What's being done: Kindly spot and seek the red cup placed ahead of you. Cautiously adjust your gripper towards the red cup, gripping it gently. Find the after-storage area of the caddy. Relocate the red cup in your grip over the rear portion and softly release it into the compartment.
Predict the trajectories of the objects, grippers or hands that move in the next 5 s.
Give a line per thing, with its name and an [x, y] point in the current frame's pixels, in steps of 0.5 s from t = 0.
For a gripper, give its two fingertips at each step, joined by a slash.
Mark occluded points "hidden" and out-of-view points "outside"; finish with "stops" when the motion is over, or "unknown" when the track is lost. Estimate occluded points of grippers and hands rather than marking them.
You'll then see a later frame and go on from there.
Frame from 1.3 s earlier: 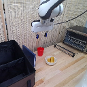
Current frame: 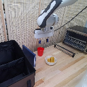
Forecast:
red cup: [41, 52] [41, 52] [41, 52] [41, 52] [39, 49] [38, 45] [36, 37] [31, 29] [23, 24] [13, 22] [3, 27]
gripper: [47, 42]/[41, 43] [48, 45]/[42, 47] [49, 50]/[43, 51] [48, 52]/[44, 53] [43, 52]/[43, 52] [42, 46]/[41, 46] [41, 38]/[40, 38] [35, 30]/[35, 30] [26, 23]/[26, 23] [17, 24]/[16, 24] [7, 28]/[6, 28]

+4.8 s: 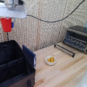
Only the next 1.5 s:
red cup: [6, 25] [3, 30] [3, 39] [4, 48]
gripper: [11, 26]/[10, 26] [6, 31]/[6, 31] [8, 38]/[8, 38] [6, 48]/[6, 48]

